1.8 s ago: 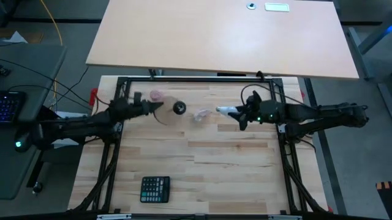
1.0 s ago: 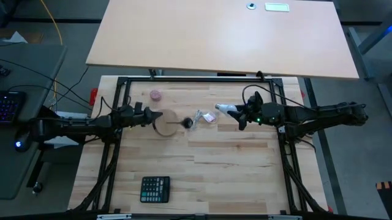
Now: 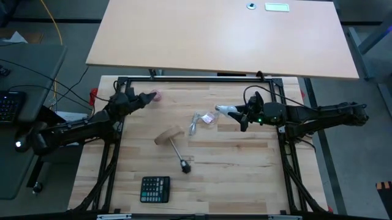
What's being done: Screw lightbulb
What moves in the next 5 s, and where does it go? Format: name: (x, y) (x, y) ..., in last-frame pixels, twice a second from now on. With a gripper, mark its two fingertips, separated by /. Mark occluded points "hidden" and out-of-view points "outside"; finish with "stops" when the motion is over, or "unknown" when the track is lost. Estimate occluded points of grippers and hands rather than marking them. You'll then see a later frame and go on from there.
lamp with round wooden base and black socket: (172, 147) (173, 148) (174, 148) (174, 148) (174, 148) (174, 148) (176, 146) (176, 146) (175, 143) (174, 141) (175, 128)
bundled white power cord with tag: (202, 122) (202, 122) (202, 122) (202, 122) (202, 122) (202, 122) (199, 122) (197, 123) (195, 123) (193, 122) (191, 117)
robot's left gripper: (153, 95)/(156, 93) (160, 98)/(161, 98) (159, 115)/(160, 119) (173, 130)/(169, 137) (178, 146)/(170, 153) (182, 147)/(176, 153) (183, 140)/(183, 140) (182, 140)/(181, 143) (180, 144)/(175, 153) (177, 144)/(177, 145) (187, 128)/(187, 129)

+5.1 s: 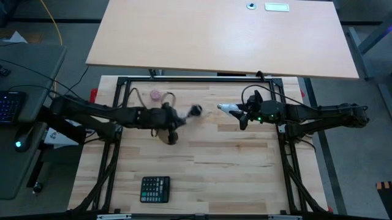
lamp with round wooden base and black socket: (176, 125) (173, 119) (173, 130) (171, 130) (167, 131) stops
white lightbulb: (230, 109) (230, 107) (230, 107) (228, 113) (227, 115) (231, 128) (236, 149) (244, 167) (252, 184) (241, 189) (229, 180)
robot's left gripper: (186, 122)/(186, 123) (182, 115)/(182, 116) (180, 117)/(183, 123) (167, 119)/(170, 127) (155, 102)/(158, 107) (147, 92)/(149, 96) (144, 89)/(147, 93) (143, 88)/(146, 91) (143, 88)/(147, 92) (143, 89)/(147, 92) (147, 94)/(152, 100)
robot's right gripper: (230, 111)/(233, 106) (230, 108)/(234, 104) (230, 108)/(234, 103) (228, 115)/(231, 110) (228, 115)/(231, 111) (228, 120)/(232, 115) (229, 126)/(233, 121) (231, 119)/(232, 113) (231, 132)/(231, 123) (233, 136)/(234, 127) (237, 142)/(240, 132)

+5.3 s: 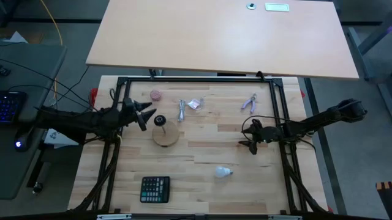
white lightbulb: (224, 172) (224, 165) (224, 172) (230, 183) (237, 189) (248, 190) (257, 182) (255, 183) (251, 187) (247, 191) (253, 186)
robot's left gripper: (151, 103)/(156, 109) (156, 114)/(157, 120) (158, 129)/(157, 133) (159, 130)/(159, 131) (159, 130)/(159, 131) (154, 124)/(154, 124) stops
robot's right gripper: (238, 142)/(241, 132) (238, 139)/(239, 130) (238, 138)/(240, 129) (240, 136)/(240, 127) (247, 130)/(246, 122) stops

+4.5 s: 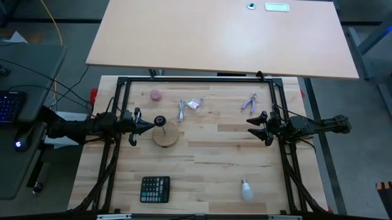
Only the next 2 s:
white lightbulb: (247, 191) (253, 186) (258, 183) (254, 187) (255, 188)

